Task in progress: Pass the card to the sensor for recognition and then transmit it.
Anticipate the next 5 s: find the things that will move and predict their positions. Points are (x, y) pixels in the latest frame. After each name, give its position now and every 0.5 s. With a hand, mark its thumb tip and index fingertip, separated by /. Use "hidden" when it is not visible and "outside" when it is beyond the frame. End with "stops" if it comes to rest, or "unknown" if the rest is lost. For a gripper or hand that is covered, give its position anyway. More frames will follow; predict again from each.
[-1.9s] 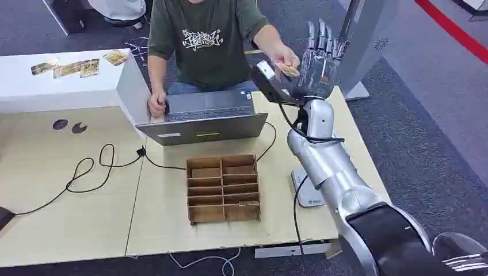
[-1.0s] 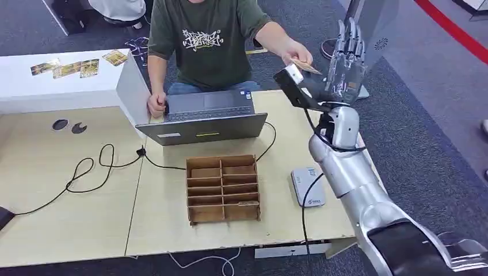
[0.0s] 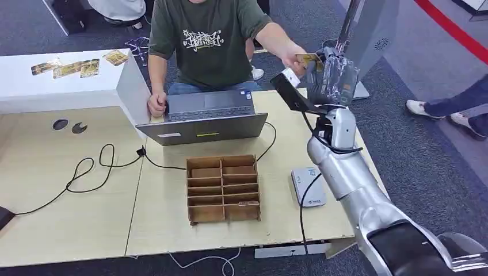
gold card: (310, 61) (298, 71) (297, 70) (303, 79) (312, 95) (321, 112) (330, 135) (338, 156) (341, 168) (336, 183) (332, 187)
robot hand: (312, 63)/(318, 53) (307, 73)/(313, 64) (306, 71)/(312, 64) (311, 78)/(318, 73) (320, 95)/(327, 90) (328, 111)/(335, 106) (337, 134)/(344, 130) (346, 156)/(352, 151) (349, 168)/(356, 164) (343, 183)/(350, 178) (339, 186)/(346, 182)
human hand on the right: (300, 59)/(306, 64) (267, 96)/(273, 100) (258, 105)/(264, 110) stops

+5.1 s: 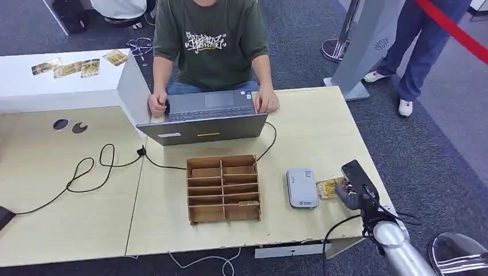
gold card: (331, 188) (332, 178) (316, 187) (309, 188) (302, 189) (298, 188) (300, 181) (304, 169) (311, 155) (311, 142) (300, 114)
robot hand: (338, 187)/(345, 182) (340, 179)/(346, 175) (325, 186)/(330, 181) (317, 186)/(322, 181) (310, 186)/(314, 181) (306, 184)/(311, 179) (309, 178)/(314, 173) (312, 169)/(318, 162) (316, 158)/(321, 150) (313, 145)/(317, 137) (301, 117)/(305, 108)
human hand on the right: (258, 107)/(262, 111) (258, 107)/(262, 111) (258, 107)/(262, 111) (258, 107)/(262, 112) (258, 107)/(262, 112) (258, 108)/(262, 112) (258, 108)/(262, 112) (258, 107)/(263, 112) (270, 100)/(276, 104) (294, 87)/(301, 91) (298, 93)/(306, 97)

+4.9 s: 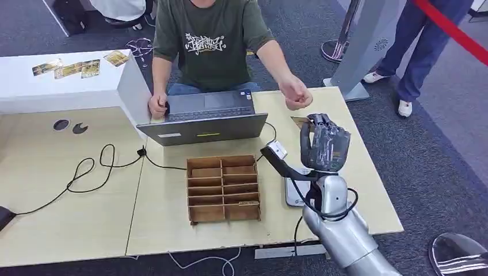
gold card: (304, 123) (285, 81) (279, 47) (279, 49) (279, 50) (222, 40) (117, 55) (115, 58) stops
robot hand: (306, 125)/(310, 117) (284, 84)/(289, 75) (277, 50)/(285, 38) (277, 52)/(284, 41) (277, 55)/(286, 40) (272, 68)/(288, 18) (272, 69)/(290, 18) (284, 66)/(308, 16) (296, 64)/(326, 14) (301, 86)/(335, 41) (307, 109)/(343, 69)
human hand on the right: (301, 95)/(309, 99) (287, 82)/(294, 86) (271, 52)/(278, 55) (271, 51)/(278, 52) (271, 50)/(278, 51) (226, 46)/(225, 41) (126, 56)/(122, 50) (194, 79)/(194, 78) (262, 101)/(266, 106) stops

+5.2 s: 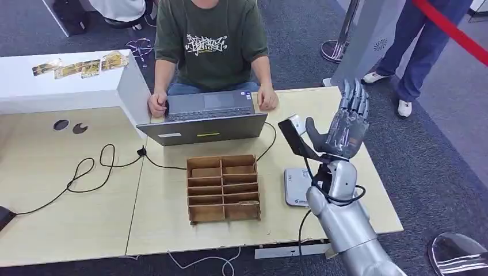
robot hand: (310, 119)/(346, 80) (314, 139)/(353, 101) (316, 159)/(355, 122) (310, 174)/(343, 135) (313, 180)/(344, 140) (315, 189)/(335, 144) (312, 201)/(323, 153) (297, 210)/(305, 163) (282, 219)/(290, 173) (274, 226)/(281, 178) (263, 223)/(269, 172)

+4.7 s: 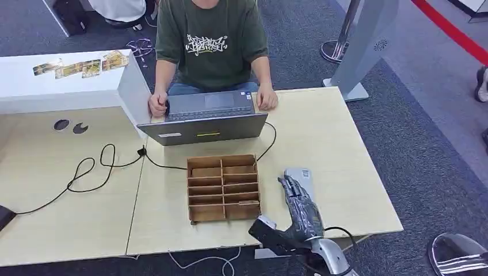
robot hand: (272, 227)/(279, 178) (257, 220)/(262, 168) (242, 217)/(250, 165) (246, 214)/(244, 170) (250, 218)/(246, 175) (252, 220)/(249, 177) (256, 221)/(252, 178) (254, 221)/(251, 178) (248, 221)/(246, 176) (248, 217)/(245, 177) (248, 209)/(246, 185)

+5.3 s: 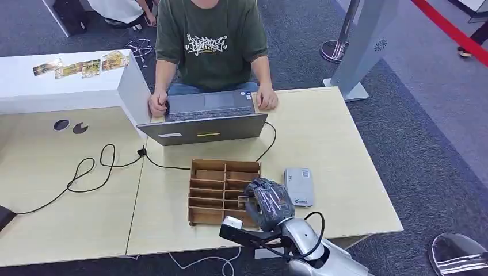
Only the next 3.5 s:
gold card: (248, 201) (249, 201) (279, 173) (313, 154) (343, 142) (336, 123) (294, 87) (252, 51)
wooden slotted organizer: (224, 193) (226, 192) (229, 186) stops
robot hand: (248, 204)/(246, 191) (249, 201)/(249, 191) (282, 175)/(285, 168) (320, 159)/(324, 153) (352, 151)/(356, 146) (340, 133)/(343, 127) (297, 94)/(300, 88) (253, 56)/(257, 48)
human hand on the right: (259, 103)/(265, 108) (259, 103)/(265, 108) (259, 103)/(265, 108) (262, 101)/(266, 106) (268, 90)/(273, 93) (270, 72)/(275, 74) (261, 59)/(267, 62) (253, 47)/(259, 49)

